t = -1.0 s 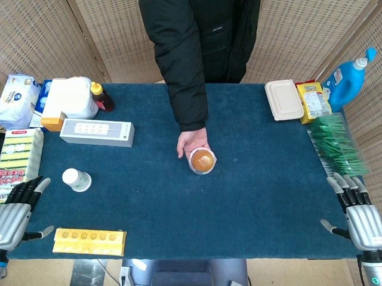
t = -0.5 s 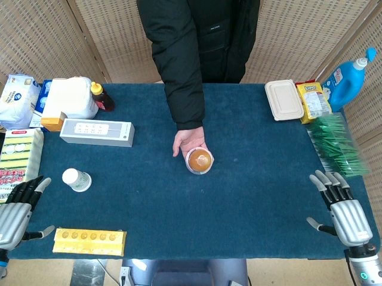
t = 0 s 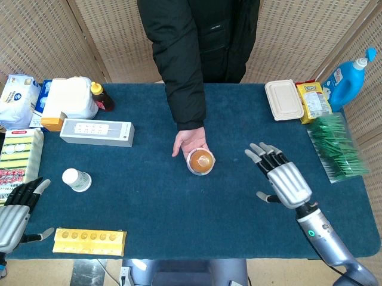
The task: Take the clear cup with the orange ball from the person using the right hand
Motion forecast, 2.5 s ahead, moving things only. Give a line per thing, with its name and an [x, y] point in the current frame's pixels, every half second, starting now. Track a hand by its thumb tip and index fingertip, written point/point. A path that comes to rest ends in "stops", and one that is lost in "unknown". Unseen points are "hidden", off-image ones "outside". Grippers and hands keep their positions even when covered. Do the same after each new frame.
clear cup with orange ball: [201, 161] [200, 161] [202, 162] [206, 163] [236, 170] [236, 176]
left robot hand: [53, 229]/[50, 181] [50, 226]/[44, 178] [47, 224]/[41, 175] [48, 225]/[42, 176] stops
right robot hand: [258, 193]/[246, 151] [214, 184]/[198, 147] [203, 180]/[192, 153] [203, 175]/[196, 155] [233, 182]/[227, 160] [234, 187]/[227, 167]
human hand: [173, 156]/[192, 166] [172, 155]/[192, 166] [171, 154]/[193, 167] [171, 154]/[198, 170] [165, 148]/[191, 166] [147, 139]/[173, 159]

